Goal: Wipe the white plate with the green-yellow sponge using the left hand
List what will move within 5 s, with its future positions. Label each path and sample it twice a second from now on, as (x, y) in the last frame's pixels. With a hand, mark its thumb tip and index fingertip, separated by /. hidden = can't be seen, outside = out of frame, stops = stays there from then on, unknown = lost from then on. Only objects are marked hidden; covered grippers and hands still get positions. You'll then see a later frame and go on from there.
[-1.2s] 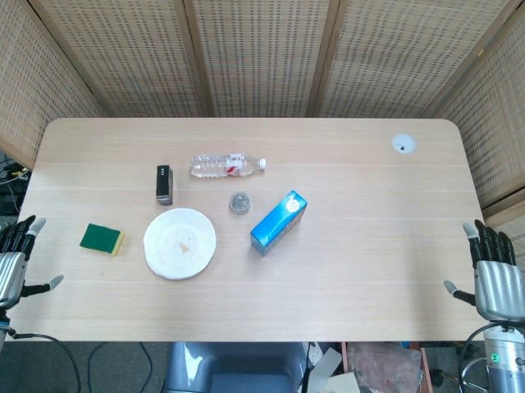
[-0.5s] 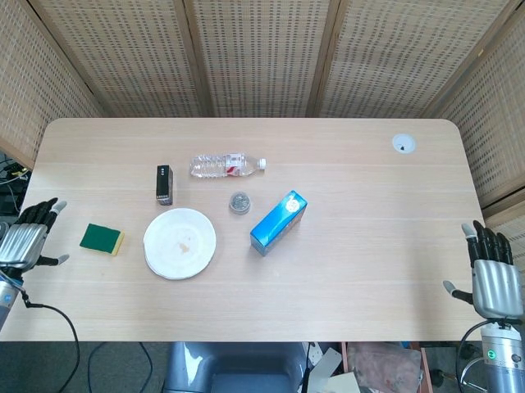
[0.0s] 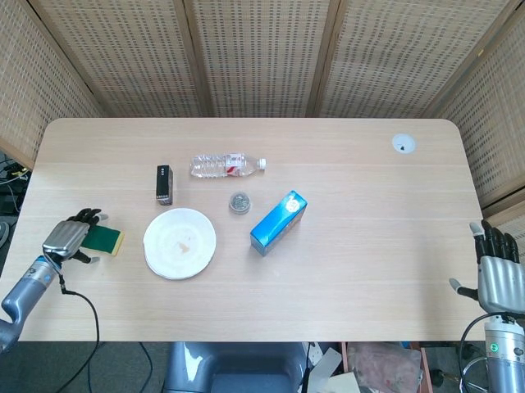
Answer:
green-yellow sponge: (102, 239) (103, 239) (105, 236) (151, 231) (183, 239) (185, 242) (186, 244) (188, 242) (196, 236) (190, 242) (190, 237)
left robot hand: (98, 259)/(107, 216) (107, 254)/(114, 221) (111, 248)/(115, 220) (152, 244)/(159, 215) (185, 252)/(189, 226) (187, 254)/(190, 228) (189, 256)/(191, 231) (190, 253)/(192, 228) (199, 248)/(200, 223) (194, 254)/(195, 229) (193, 249)/(195, 224)
right robot hand: (450, 279)/(472, 223) (453, 279)/(474, 223) (452, 279)/(474, 223) (454, 278)/(477, 222) (454, 278)/(478, 222) (454, 278)/(478, 222) (455, 278)/(479, 222) (456, 278)/(482, 221) stops

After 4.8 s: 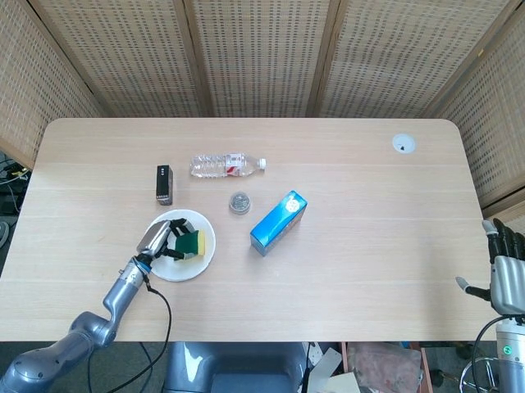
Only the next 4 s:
green-yellow sponge: (189, 244) (191, 229) (194, 237) (195, 243) (190, 235) (184, 241) (185, 242) (141, 211) (99, 232)
left robot hand: (193, 255)/(194, 231) (194, 241)/(196, 216) (197, 249)/(199, 224) (198, 254)/(199, 230) (194, 247)/(196, 222) (188, 253)/(190, 228) (189, 254)/(190, 229) (147, 224)/(150, 198) (108, 243)/(109, 219)

